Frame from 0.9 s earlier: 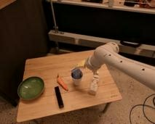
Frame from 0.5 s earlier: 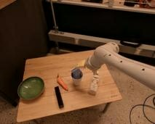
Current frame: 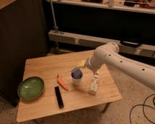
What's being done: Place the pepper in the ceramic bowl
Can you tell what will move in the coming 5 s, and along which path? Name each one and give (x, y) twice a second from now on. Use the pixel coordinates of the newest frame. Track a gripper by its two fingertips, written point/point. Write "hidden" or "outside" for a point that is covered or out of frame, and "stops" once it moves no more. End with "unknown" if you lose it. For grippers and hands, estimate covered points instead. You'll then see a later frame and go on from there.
orange pepper: (62, 83) (62, 83) (62, 83) (62, 83) (62, 83) (62, 83) (62, 83) (62, 83) (62, 83) (61, 82) (57, 80)
robot's right gripper: (92, 73)/(76, 67) (92, 73)/(76, 67) (91, 72)/(75, 67) (90, 71)/(74, 67) (80, 64)/(62, 63) (70, 61)/(53, 66) (65, 69)/(50, 77) (62, 75)/(48, 83) (64, 76)/(50, 83) (61, 78)/(55, 82) (62, 77)/(56, 80)

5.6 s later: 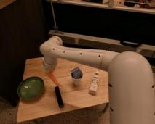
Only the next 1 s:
orange pepper: (52, 77) (32, 83) (31, 85)
robot's right gripper: (52, 71)/(45, 75) (32, 77)/(23, 82) (31, 79)/(18, 85)

